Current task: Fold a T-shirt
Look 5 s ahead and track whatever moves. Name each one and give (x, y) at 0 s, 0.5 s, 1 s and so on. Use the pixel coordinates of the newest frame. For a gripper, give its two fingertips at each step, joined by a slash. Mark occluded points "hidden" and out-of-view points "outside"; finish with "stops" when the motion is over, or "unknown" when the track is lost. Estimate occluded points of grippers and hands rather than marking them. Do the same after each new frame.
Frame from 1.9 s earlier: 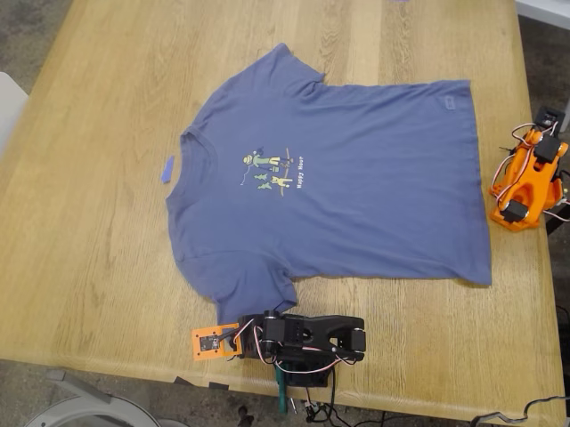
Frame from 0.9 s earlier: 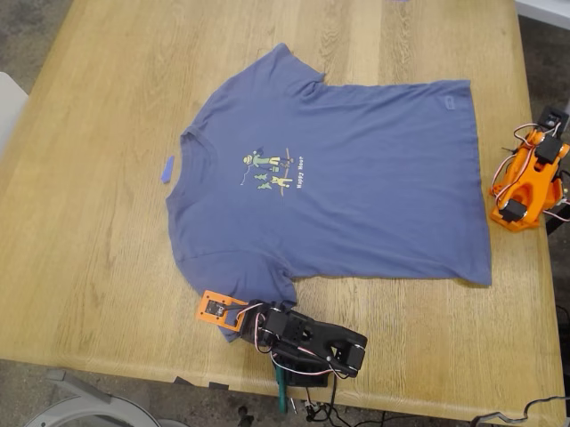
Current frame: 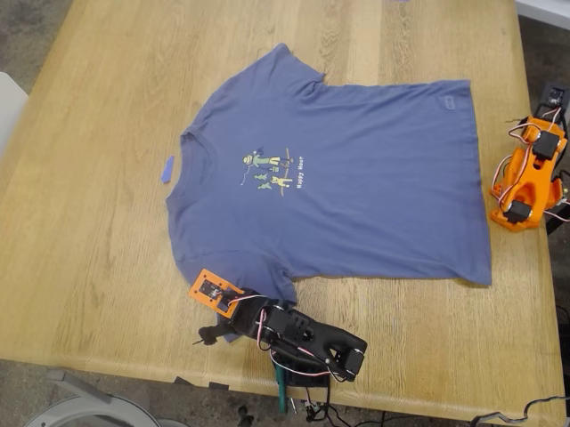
left gripper: (200, 336)/(220, 305) (192, 340)/(217, 298) (188, 337)/(216, 290) (191, 322)/(221, 279) (195, 302)/(227, 263) (191, 291)/(223, 249) (181, 269)/(214, 228) (171, 250)/(205, 211) (161, 239)/(193, 202) (161, 234)/(193, 201) (164, 233)/(192, 200)
right gripper: (524, 121)/(535, 123) (534, 105)/(550, 108) (523, 91)/(552, 96) (487, 95)/(529, 93) (460, 118)/(500, 96) (450, 156)/(469, 117) (433, 178)/(430, 134) (412, 192)/(397, 147) (393, 200)/(375, 156) (383, 207)/(363, 164) (378, 208)/(359, 165)

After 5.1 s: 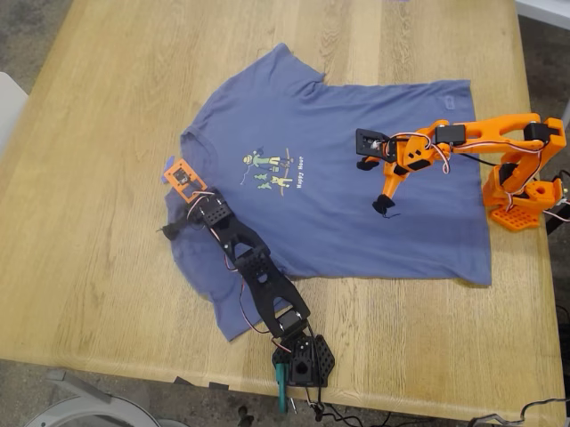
left gripper: (164, 232)/(191, 199) (166, 229)/(188, 200) (169, 224)/(185, 201) (169, 221)/(180, 206) (169, 220)/(177, 209) (170, 219)/(178, 208) (171, 217)/(177, 209) (172, 216)/(178, 208) (174, 213)/(180, 206) (182, 204)/(186, 199) (191, 198)/(197, 194)
right gripper: (378, 208)/(359, 165) (375, 208)/(357, 166) (373, 213)/(356, 172) (369, 220)/(352, 181) (362, 225)/(347, 186) (358, 225)/(343, 187) (354, 224)/(342, 186) (354, 230)/(341, 192) (344, 233)/(334, 197) (332, 230)/(327, 197) (327, 219)/(325, 203)

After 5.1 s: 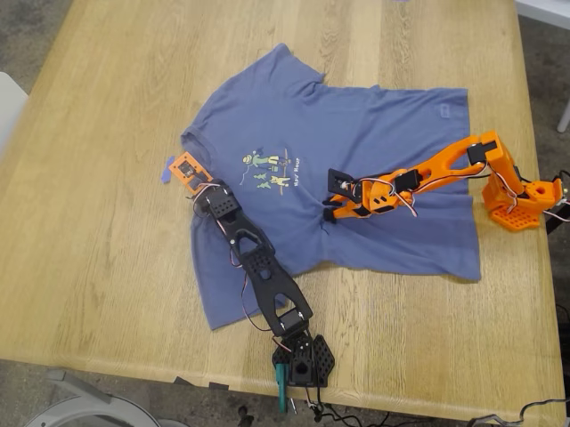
blue T-shirt: (323, 181) (326, 179) (335, 174) (342, 169) (350, 161) (362, 158) (376, 160) (381, 159) (383, 158) stops
left gripper: (193, 197)/(199, 193) (210, 189)/(216, 187) (229, 182)/(234, 179) (252, 173)/(257, 170) (278, 161)/(284, 160) (326, 160)/(332, 161) (386, 168)/(392, 171) (410, 176)/(417, 179) (425, 184)/(433, 188) (440, 192)/(448, 197) (440, 195)/(460, 210)
right gripper: (326, 217)/(325, 204) (329, 212)/(327, 204) (341, 198)/(340, 190) (349, 182)/(348, 175) (350, 162)/(349, 155) (350, 146)/(349, 140) (349, 136)/(350, 129) (353, 134)/(353, 127) (357, 133)/(357, 127) (362, 132)/(361, 126) (364, 132)/(363, 127)

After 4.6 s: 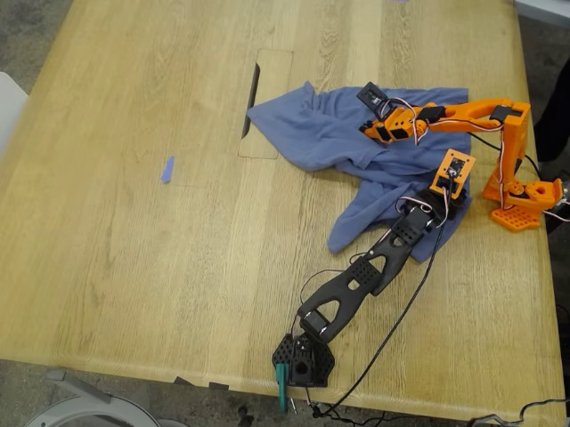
blue T-shirt: (385, 157) (385, 157) (385, 157) (385, 157) (385, 157) (384, 156) (381, 155) (377, 154) (368, 150) (357, 144) (354, 141)
left gripper: (444, 193)/(452, 198) (439, 195)/(463, 213) (435, 197)/(474, 228) (433, 195)/(474, 228) (434, 190)/(466, 217) (434, 187)/(458, 208) (430, 189)/(446, 204) (426, 191)/(434, 199) (408, 181)/(413, 186) (383, 160)/(389, 165) (367, 148)/(375, 152)
right gripper: (362, 132)/(362, 126) (365, 132)/(364, 127) (367, 132)/(366, 127) (368, 133)/(367, 127) (368, 133)/(367, 127) (368, 132)/(367, 127) (371, 131)/(370, 126) (373, 130)/(372, 124) (374, 126)/(374, 119) (376, 116)/(377, 109) (379, 107)/(380, 99)

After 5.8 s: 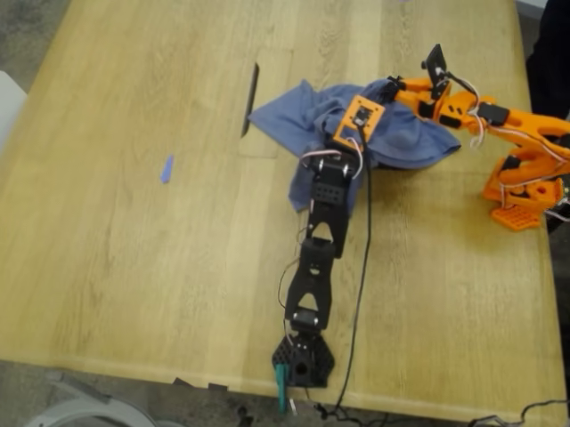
blue T-shirt: (349, 136) (348, 140) (352, 146) (359, 152) (364, 154) (373, 149) (387, 136) (403, 142) (423, 156) (442, 188) (445, 218)
left gripper: (343, 127)/(352, 131) (330, 128)/(340, 131) (323, 136)/(335, 140) (315, 143)/(327, 148) (302, 147)/(316, 151) (297, 149)/(311, 150) (305, 137)/(318, 139) (326, 141)/(338, 145) (358, 153)/(369, 158) (395, 186)/(403, 195) (428, 226)/(433, 237)
right gripper: (384, 93)/(387, 84) (385, 83)/(389, 74) (390, 72)/(396, 60) (403, 65)/(409, 53) (412, 62)/(418, 49) (439, 52)/(445, 36) (463, 34)/(470, 17) (485, 31)/(492, 14) (505, 43)/(510, 26) (503, 74)/(506, 56) (497, 115)/(491, 100)

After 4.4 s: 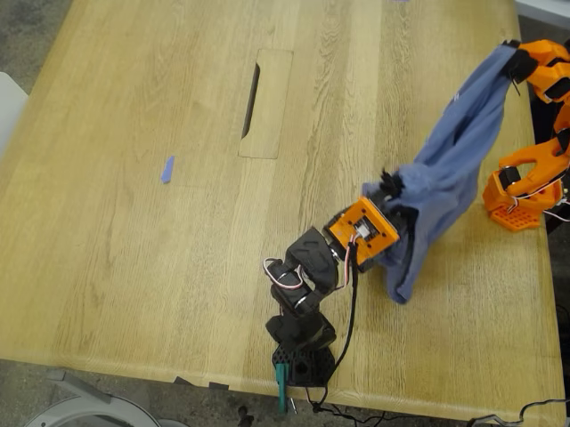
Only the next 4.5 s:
blue T-shirt: (441, 181) (446, 213) (443, 235) (422, 244) (402, 253) (383, 257) (371, 242) (355, 226) (338, 211) (324, 203)
left gripper: (387, 178)/(396, 186) (426, 221)/(431, 231) (439, 249)/(441, 260) (397, 242)/(401, 250) (356, 235)/(362, 239) (316, 222)/(324, 223) (287, 195)/(295, 194) (259, 181)/(267, 179) (236, 170)/(243, 168) (222, 165)/(229, 162)
right gripper: (504, 65)/(509, 47) (499, 109)/(494, 93) (490, 142)/(480, 128) (457, 149)/(450, 136) (424, 155)/(421, 143) (394, 157)/(395, 146) (370, 145)/(372, 135) (345, 133)/(348, 123) (330, 111)/(333, 102) (328, 97)/(331, 87)

